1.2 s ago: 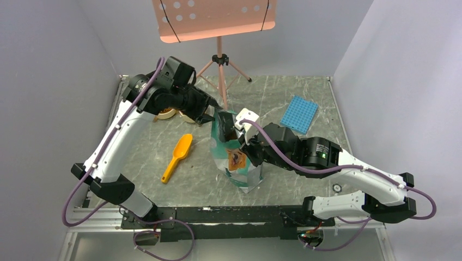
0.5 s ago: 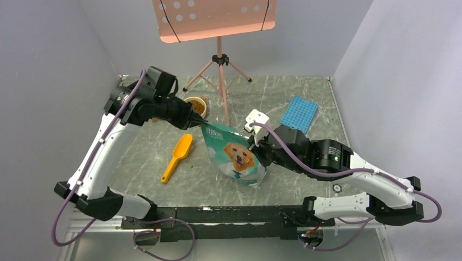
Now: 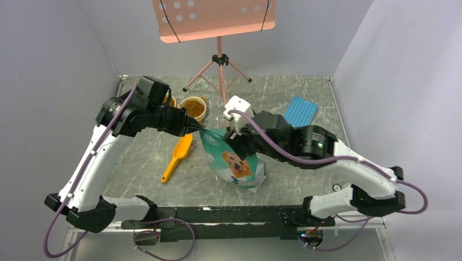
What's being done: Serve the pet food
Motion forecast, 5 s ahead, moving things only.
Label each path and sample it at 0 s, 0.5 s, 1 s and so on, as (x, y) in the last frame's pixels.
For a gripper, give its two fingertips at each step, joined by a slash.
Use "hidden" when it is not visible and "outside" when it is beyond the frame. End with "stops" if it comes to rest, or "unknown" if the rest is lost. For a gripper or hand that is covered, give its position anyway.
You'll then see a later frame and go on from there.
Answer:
teal dog food bag: (233, 159) (233, 160) (234, 161) (234, 161) (231, 159) (226, 156) stops
robot's left gripper: (203, 127)/(203, 127) (202, 129)/(202, 129) (200, 146)/(204, 124) (215, 135)/(215, 135) (212, 134)/(212, 134) (212, 135)/(212, 135) (204, 129)/(204, 129) (204, 130)/(204, 130) (192, 138)/(195, 121) (192, 131)/(192, 130) (192, 129)/(192, 129)
robot's right gripper: (230, 143)/(241, 129) (218, 146)/(226, 132) (220, 144)/(220, 144) (222, 145)/(223, 144) (220, 139)/(222, 136) (223, 141)/(223, 141) (228, 136)/(228, 136) (236, 136)/(236, 136) (226, 139)/(231, 131) (201, 138)/(206, 127) (197, 132)/(200, 125)

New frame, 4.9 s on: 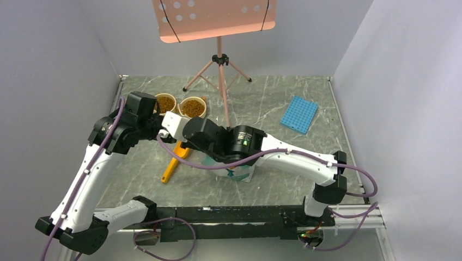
robot's left gripper: (192, 129)/(192, 129) (193, 128)/(193, 128) (200, 129)/(200, 122) (199, 123)/(199, 123) (196, 123)/(196, 123) (196, 123)/(196, 123) (197, 123)/(197, 123) (197, 124)/(197, 124) (196, 126)/(196, 126) (193, 127)/(194, 125) (179, 130)/(180, 105)
robot's right gripper: (198, 130)/(198, 130) (201, 129)/(201, 129) (203, 128)/(207, 120) (206, 125)/(206, 125) (215, 126)/(216, 124) (222, 126)/(224, 124) (232, 124)/(232, 124) (239, 125)/(239, 125) (243, 127)/(244, 125) (247, 129)/(253, 121) (264, 117)/(290, 101)

